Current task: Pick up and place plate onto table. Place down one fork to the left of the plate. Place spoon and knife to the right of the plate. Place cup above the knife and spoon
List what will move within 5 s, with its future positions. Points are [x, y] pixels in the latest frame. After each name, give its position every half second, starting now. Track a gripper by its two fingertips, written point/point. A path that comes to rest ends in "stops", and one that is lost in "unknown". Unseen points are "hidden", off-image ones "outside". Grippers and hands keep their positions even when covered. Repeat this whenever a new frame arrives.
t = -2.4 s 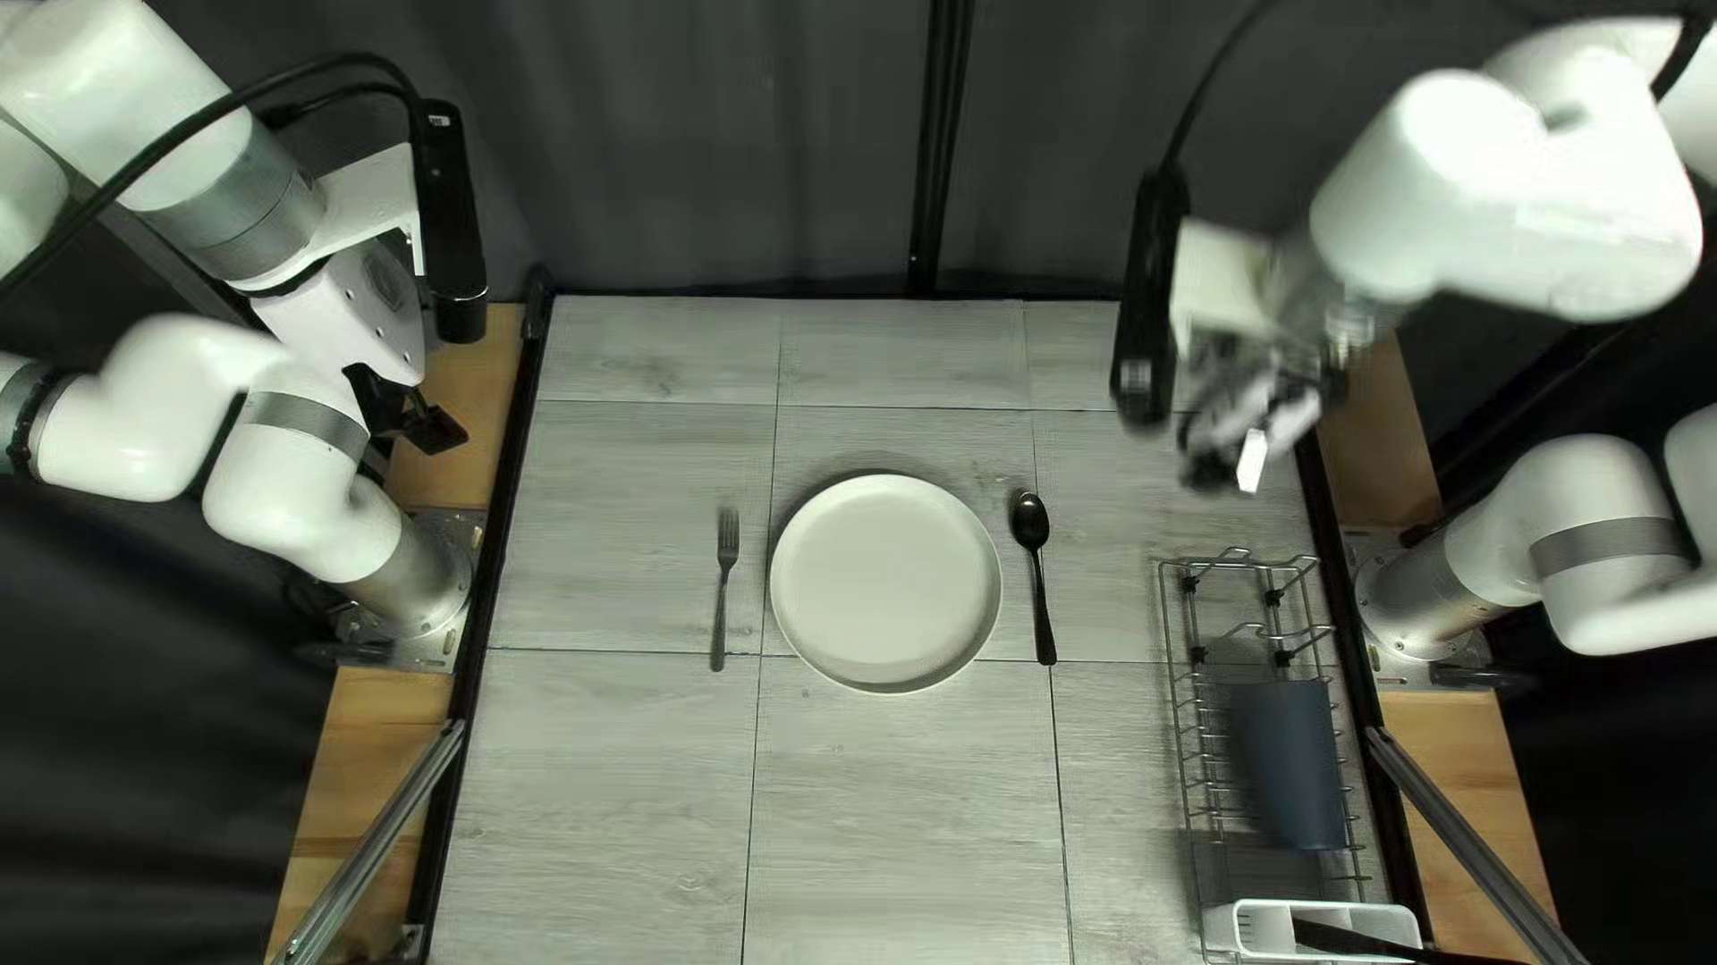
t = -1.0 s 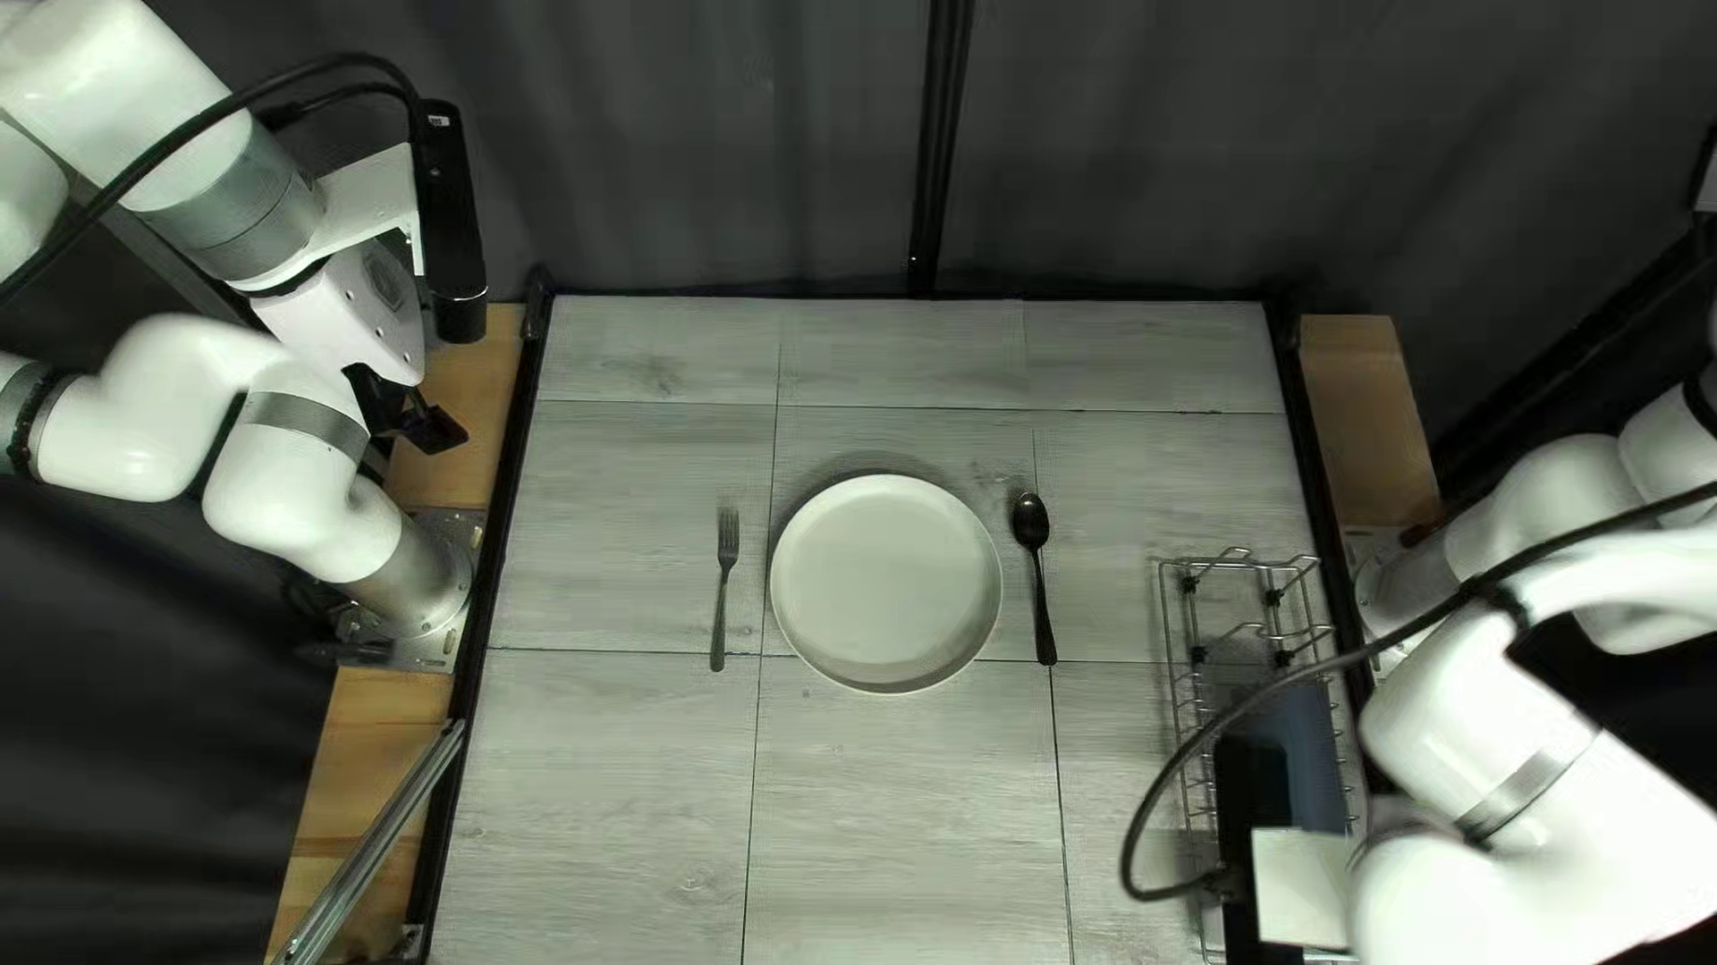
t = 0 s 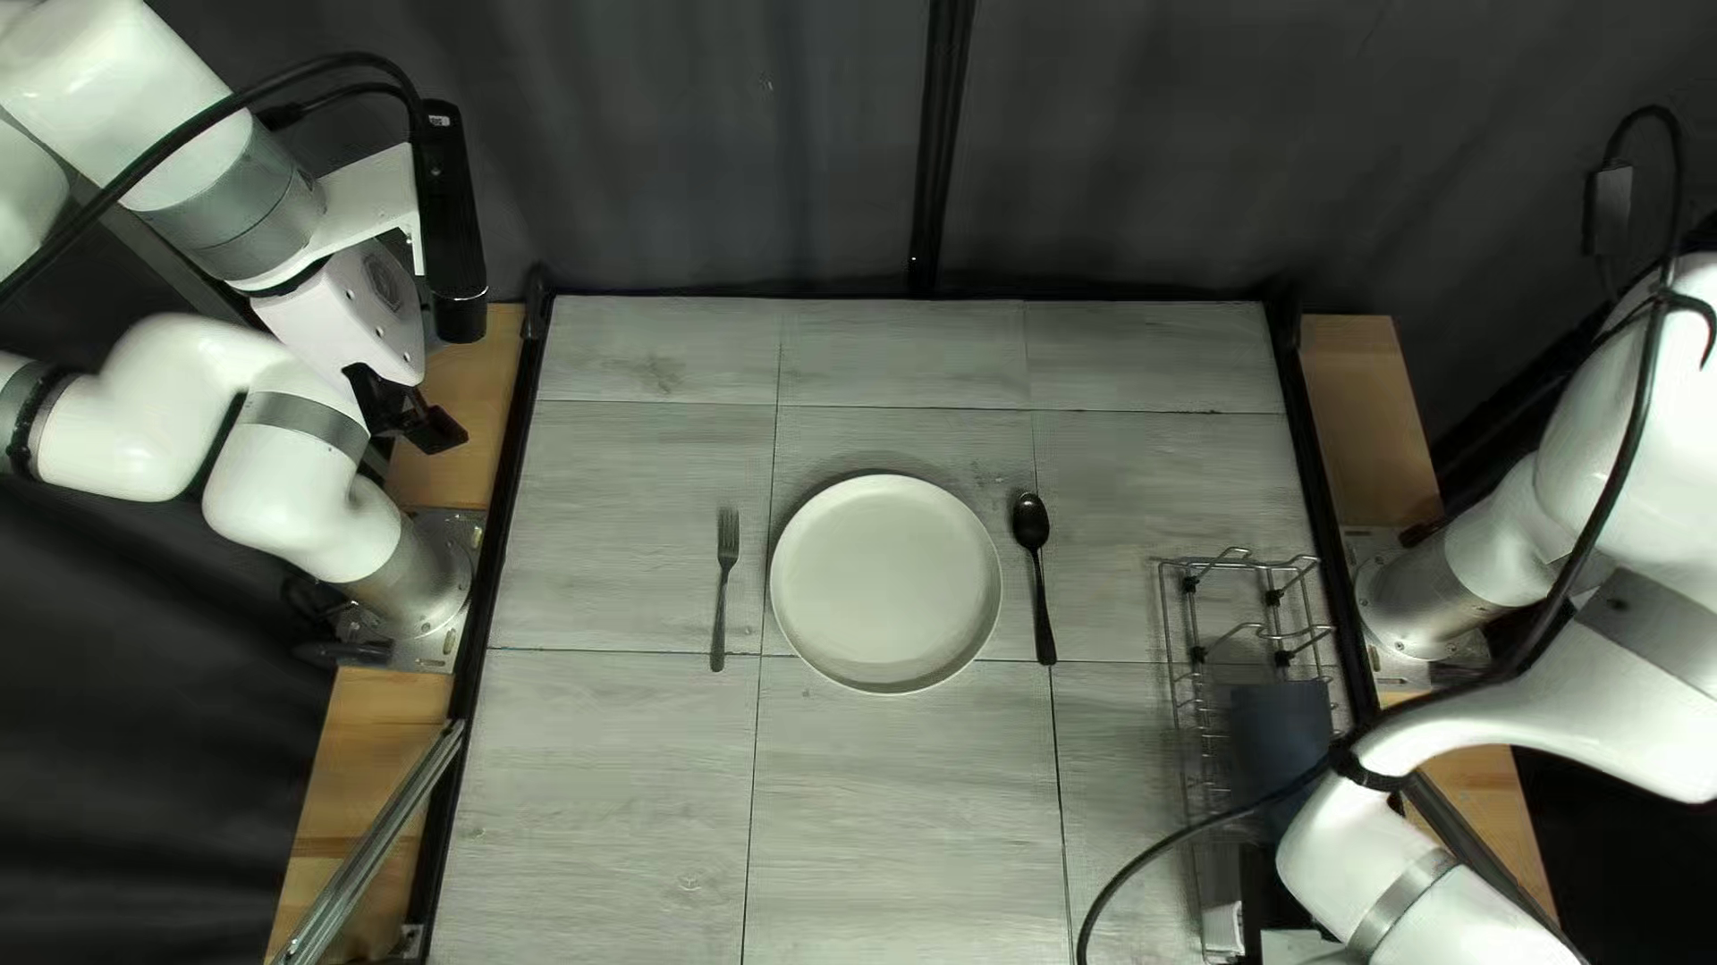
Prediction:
black knife: hidden hidden hidden hidden hidden hidden hidden [1167, 579] [1141, 572] [1110, 563] [1097, 568]
robot's right gripper: outside/[1465, 910] [1487, 963]/[1487, 963] [1503, 963]/[1503, 963] [1622, 926]/[1622, 926] [1388, 852]/[1388, 852] [1277, 812]/[1277, 812] [1208, 751]/[1208, 751] [1175, 654]/[1175, 654] [1141, 634]/[1141, 634] [1114, 626]/[1114, 626] [1104, 631]/[1104, 631]

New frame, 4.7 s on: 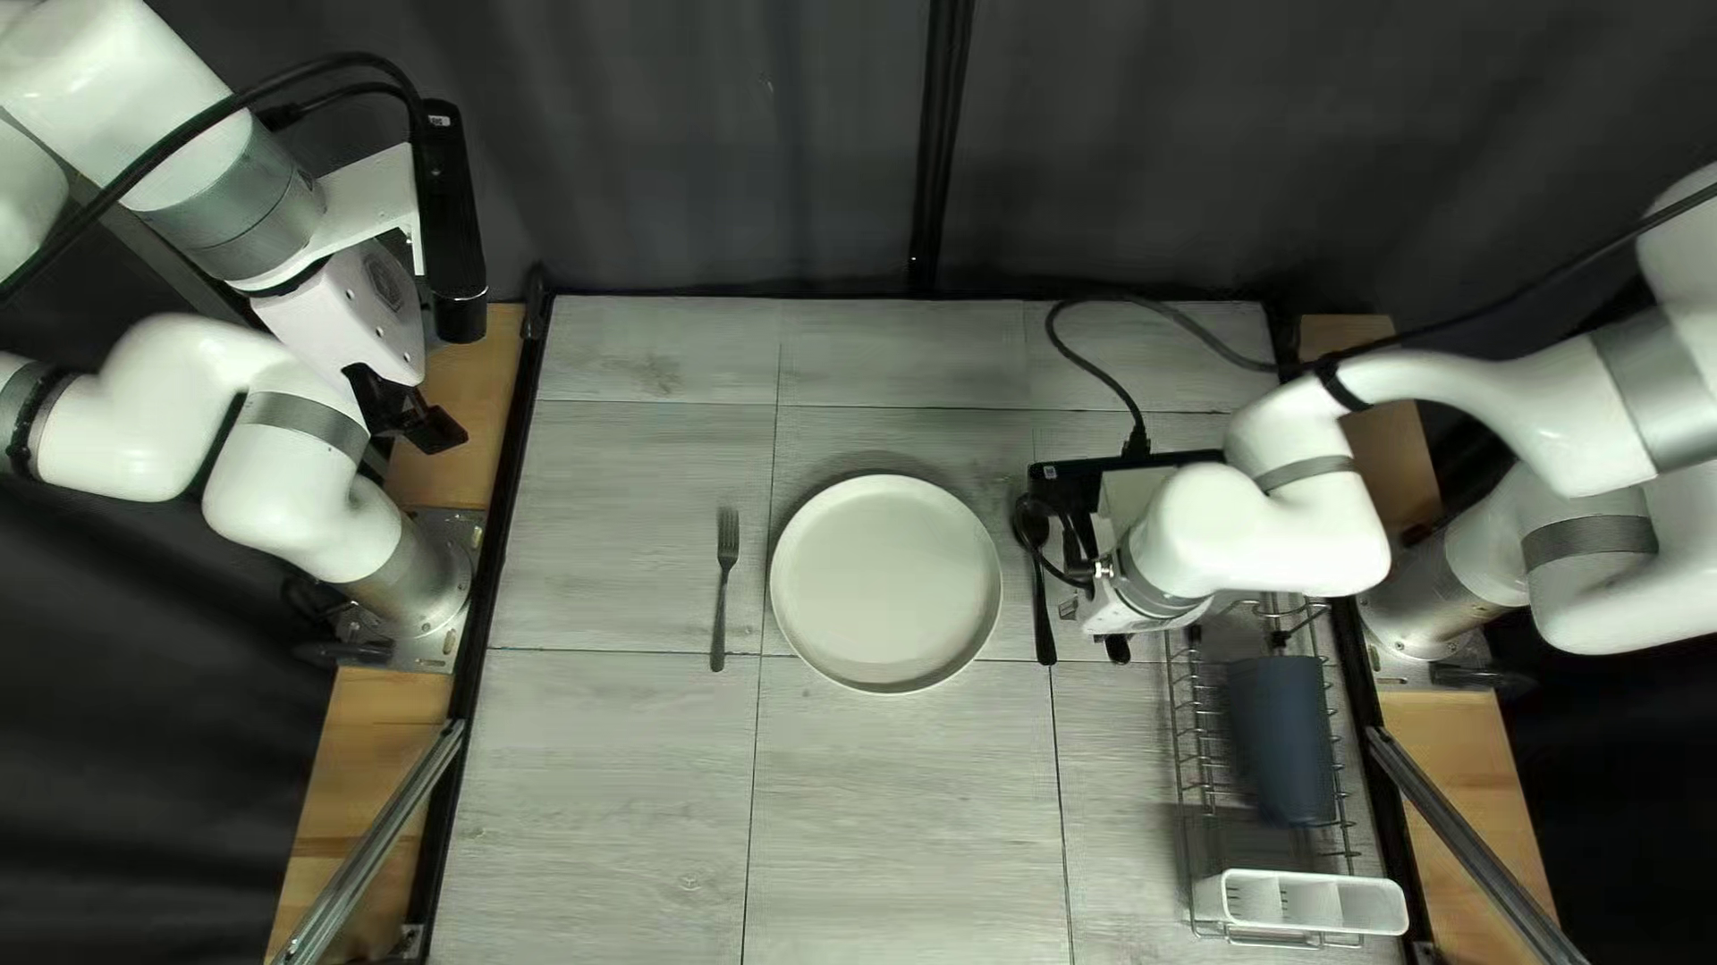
black knife: [1103, 560] [1093, 573] [1082, 582] stops
dark blue cup: [1282, 737] [1282, 737] [1282, 737] [1282, 737] [1282, 737] [1282, 737] [1286, 736] [1300, 733] [1272, 690] [1200, 624] [1138, 539]
robot's right gripper: [1109, 620]/[1109, 620] [1101, 636]/[1101, 636] [1055, 644]/[1142, 637] [1089, 673]/[1191, 663] [1225, 749]/[1334, 745] [1249, 757]/[1348, 750] [1248, 762]/[1342, 754] [1299, 760]/[1299, 760] [1271, 698]/[1271, 698] [1224, 650]/[1224, 650] [1108, 548]/[1108, 548]

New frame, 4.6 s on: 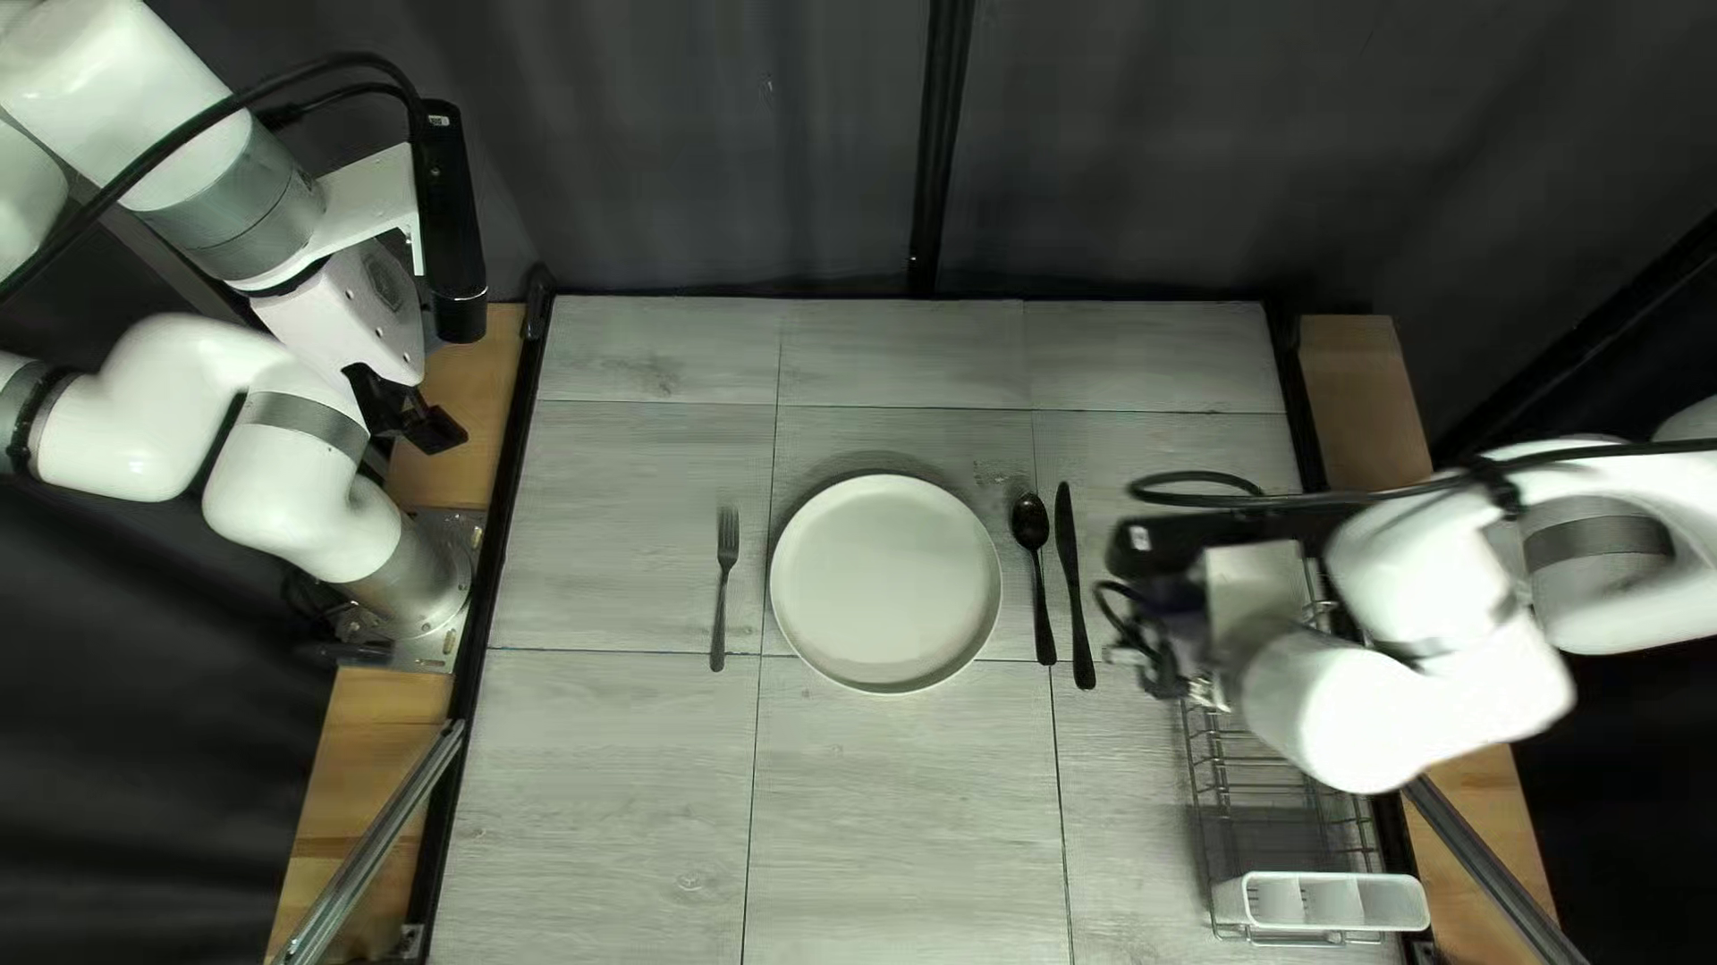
dark blue cup: [1180, 606] [1121, 513] [1084, 421] [1067, 391] [1049, 361] [1035, 337] [1032, 338] [1027, 352] [1023, 364] [1018, 376] [1014, 389]
robot's right gripper: [1178, 629]/[1178, 629] [1107, 546]/[1107, 546] [1068, 464]/[1068, 464] [1049, 419]/[1049, 419] [1031, 397]/[1031, 397] [1021, 366]/[1021, 366] [1020, 361]/[1020, 361] [1015, 376]/[1015, 376] [979, 407]/[1051, 387] [979, 393]/[1058, 373] [989, 393]/[1070, 373]

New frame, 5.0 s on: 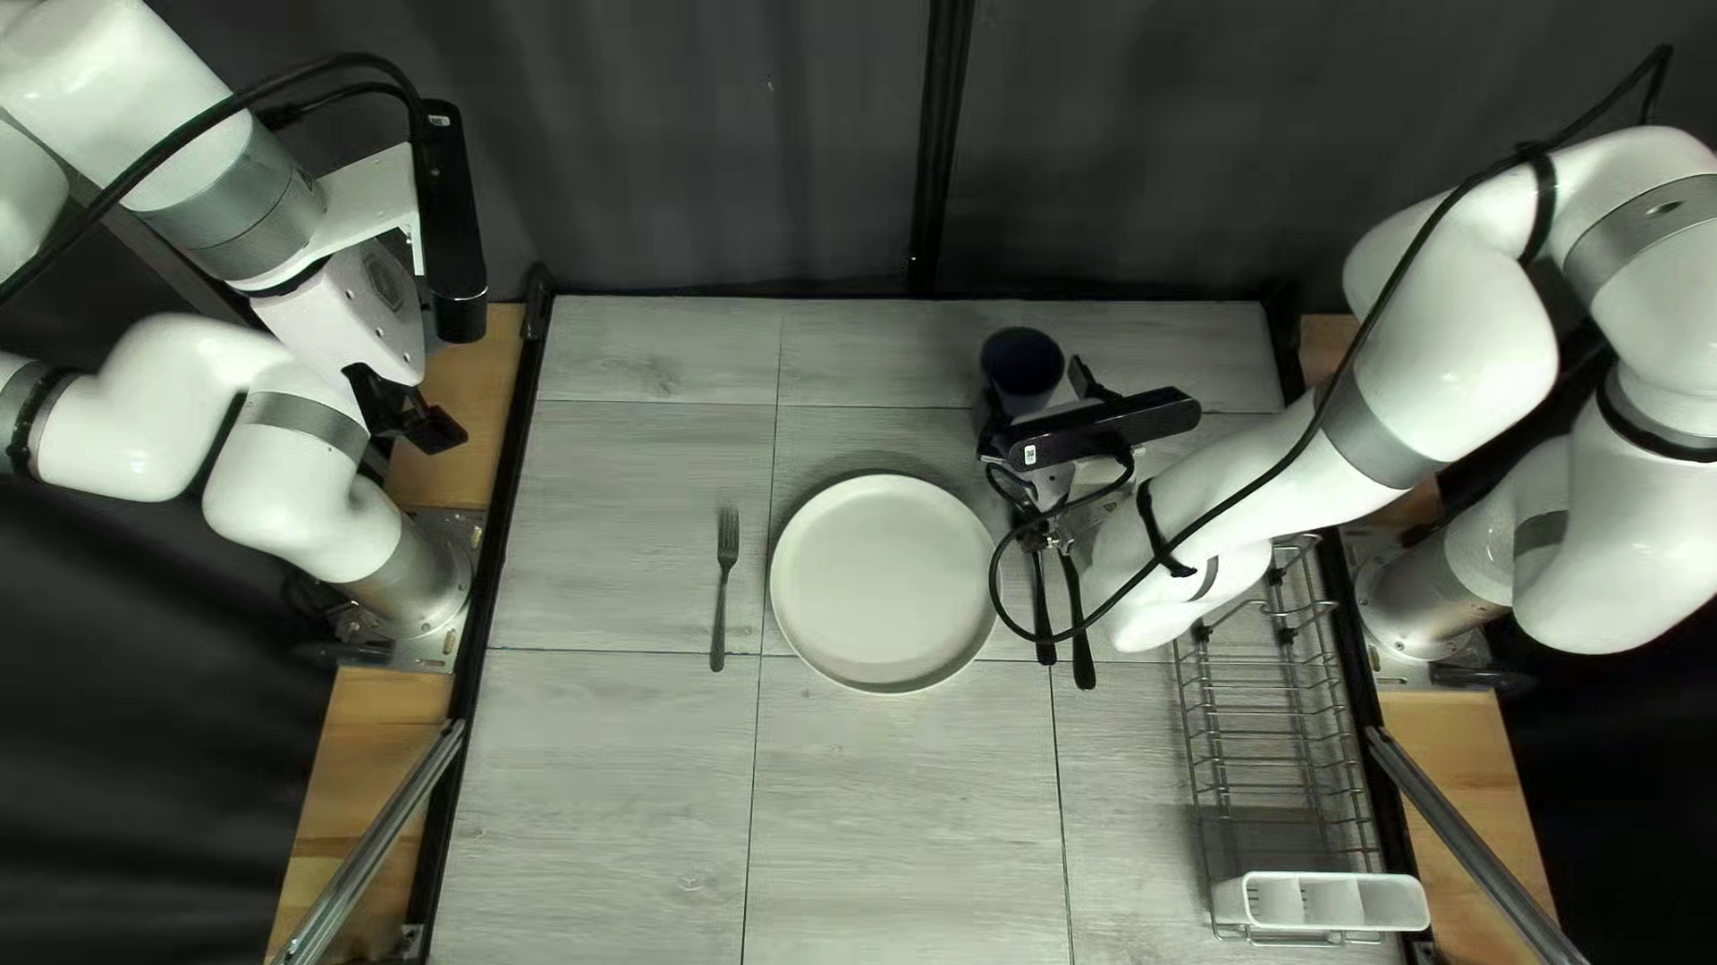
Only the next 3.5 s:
robot's right gripper: [989, 393]/[1070, 373] [996, 367]/[1080, 343] [1026, 328]/[1085, 257] [1047, 325]/[1106, 259] [1068, 330]/[1126, 258] [1068, 330]/[1126, 258] [1089, 346]/[1135, 264] [1091, 346]/[1135, 263]

